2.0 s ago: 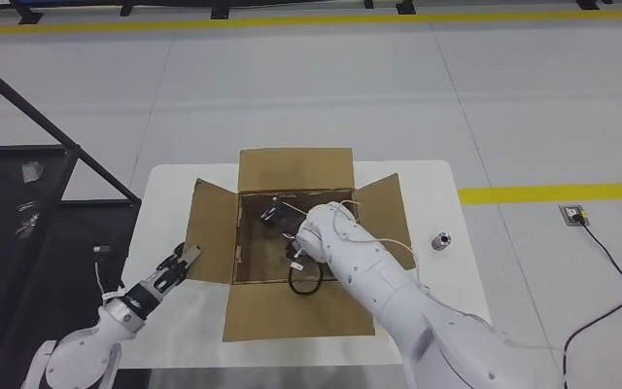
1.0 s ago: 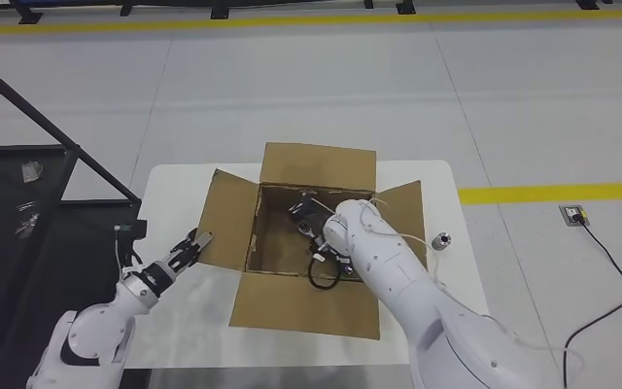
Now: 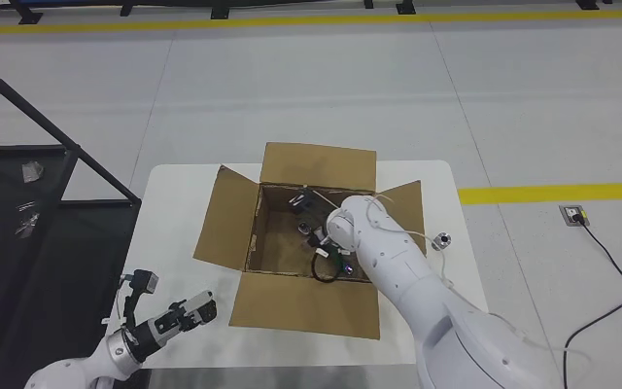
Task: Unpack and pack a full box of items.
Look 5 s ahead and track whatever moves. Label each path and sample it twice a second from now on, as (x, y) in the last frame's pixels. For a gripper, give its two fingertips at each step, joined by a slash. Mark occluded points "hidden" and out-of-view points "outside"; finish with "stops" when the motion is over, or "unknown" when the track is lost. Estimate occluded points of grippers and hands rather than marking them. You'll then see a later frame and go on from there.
open cardboard box: (314, 236) (314, 236) (313, 238) (310, 243) (308, 249) (307, 254) (306, 257) (306, 257) (307, 254) stops
green-handled ratchet wrench: (328, 249) (328, 249) (327, 250) (325, 254) (323, 259) (322, 263) (322, 267) (321, 266) (320, 259) (324, 259) (331, 263)
robot's left gripper: (212, 303)/(207, 294) (234, 315)/(234, 303) (252, 320)/(252, 316) (249, 329)/(249, 329) (249, 338)/(249, 338) (251, 350)/(251, 350) (252, 357)/(252, 357) (252, 357)/(252, 357) (250, 351)/(250, 351) (248, 341)/(248, 341) (246, 340)/(246, 340)
robot's right gripper: (298, 247)/(330, 221) (298, 251)/(331, 223) (299, 254)/(333, 226) (301, 258)/(328, 233) (305, 259)/(321, 244) (305, 262)/(320, 249) (306, 267)/(317, 255) (310, 271)/(321, 261) (307, 258)/(310, 256) (291, 235)/(293, 232) (321, 259)/(324, 256)

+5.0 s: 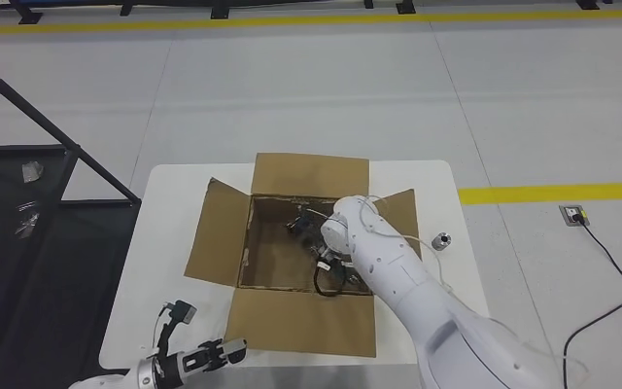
green-handled ratchet wrench: (331, 263) (332, 265) (333, 267) (334, 268) (327, 259) (314, 243) (305, 229) (309, 220) (313, 212) (365, 227) (409, 254)
robot's left gripper: (246, 340)/(246, 340) (246, 342)/(246, 342) (249, 345)/(249, 345) (250, 345)/(250, 345) (249, 344)/(249, 344) (249, 337)/(249, 337) (250, 331)/(250, 331) (252, 328)/(251, 328) (241, 337)/(231, 333) (215, 327)/(186, 327) (211, 328)/(176, 329)
robot's right gripper: (321, 259)/(324, 256) (318, 269)/(332, 255) (317, 265)/(328, 256) (319, 267)/(327, 261) (322, 263)/(323, 262) (301, 235)/(302, 234) (284, 220)/(284, 219) (288, 215)/(289, 214) (291, 204)/(292, 202) (409, 209)/(410, 208) (467, 252)/(468, 252)

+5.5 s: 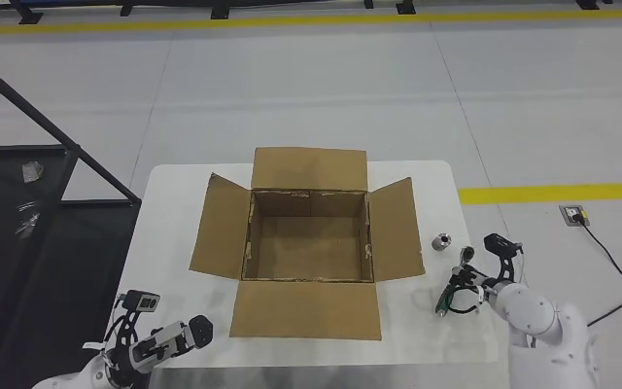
robot's left gripper: (211, 325)/(178, 326) (211, 323)/(177, 323) (209, 321)/(175, 321) (214, 322)/(182, 324) (188, 310)/(148, 313) (166, 307)/(118, 311) (169, 309)/(117, 314) (178, 306)/(125, 312) (178, 306)/(125, 312) (162, 302)/(99, 309) (160, 307)/(95, 313)
robot's right gripper: (455, 270)/(456, 270) (445, 271)/(446, 272) (442, 258)/(467, 269) (430, 230)/(467, 227) (383, 228)/(416, 219) (370, 227)/(402, 217) (374, 219)/(409, 209) (408, 225)/(455, 216) (408, 225)/(455, 216) (453, 244)/(509, 253) (429, 272)/(481, 276)

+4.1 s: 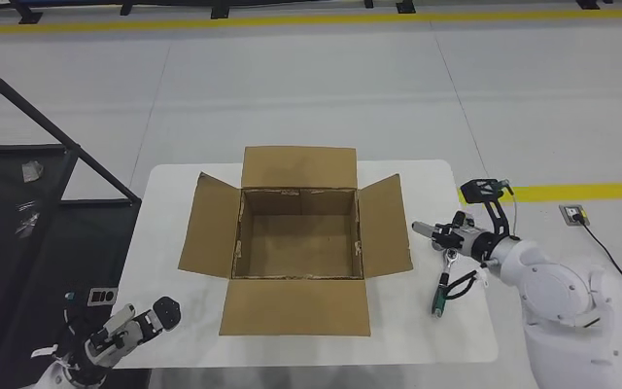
green-handled ratchet wrench: (443, 282) (443, 282) (443, 282) (443, 282) (443, 282) (444, 283) (445, 281) (457, 264) (484, 224) hidden hidden
robot's left gripper: (178, 305)/(125, 310) (160, 303)/(96, 311) stops
robot's right gripper: (411, 226)/(457, 220) (451, 254)/(508, 263) (429, 272)/(481, 275) (426, 261)/(477, 269) (439, 264)/(462, 269) (437, 271)/(457, 275) (437, 275)/(451, 278) (453, 258)/(455, 258) (477, 202)/(479, 202) (354, 172)/(356, 171) (327, 174)/(329, 173)

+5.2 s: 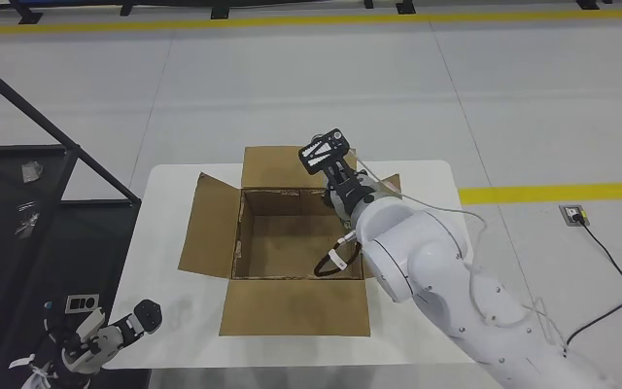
robot's right gripper: (327, 174)/(329, 173) (290, 198)/(291, 197) (284, 239)/(284, 238) (295, 249)/(295, 248) (297, 259)/(304, 245) (293, 248)/(304, 228) (276, 229)/(283, 207) (269, 210)/(275, 180) (273, 222)/(286, 167) (288, 217)/(298, 157) (343, 240)/(376, 172)

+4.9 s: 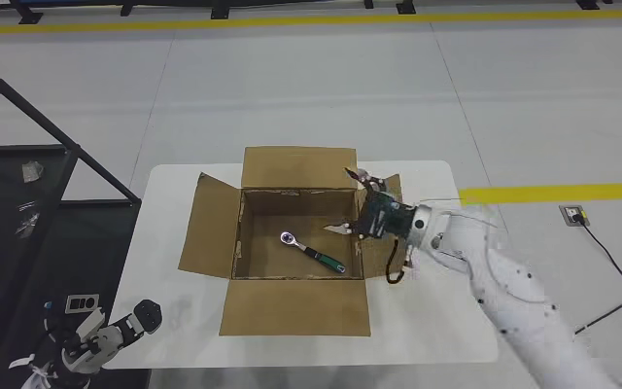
silver metal socket: hidden hidden hidden (442, 236) (447, 210) hidden hidden (321, 243) hidden hidden hidden
robot's left gripper: (160, 307)/(95, 313) (160, 307)/(95, 314) (160, 307)/(95, 313) (160, 307)/(95, 314) (160, 307)/(95, 313) (160, 307)/(95, 314) (160, 307)/(95, 314) (160, 307)/(95, 314) (160, 307)/(95, 314) (160, 307)/(95, 313) (168, 288)/(129, 287)
robot's right gripper: (324, 233)/(348, 166) (442, 241)/(497, 206) (426, 252)/(466, 227) (425, 248)/(455, 232) (441, 208)/(449, 204) (398, 167)/(408, 157) (310, 217)/(313, 207) (308, 240)/(312, 231) (307, 241)/(317, 221) (288, 237)/(297, 212) (269, 250)/(270, 202)

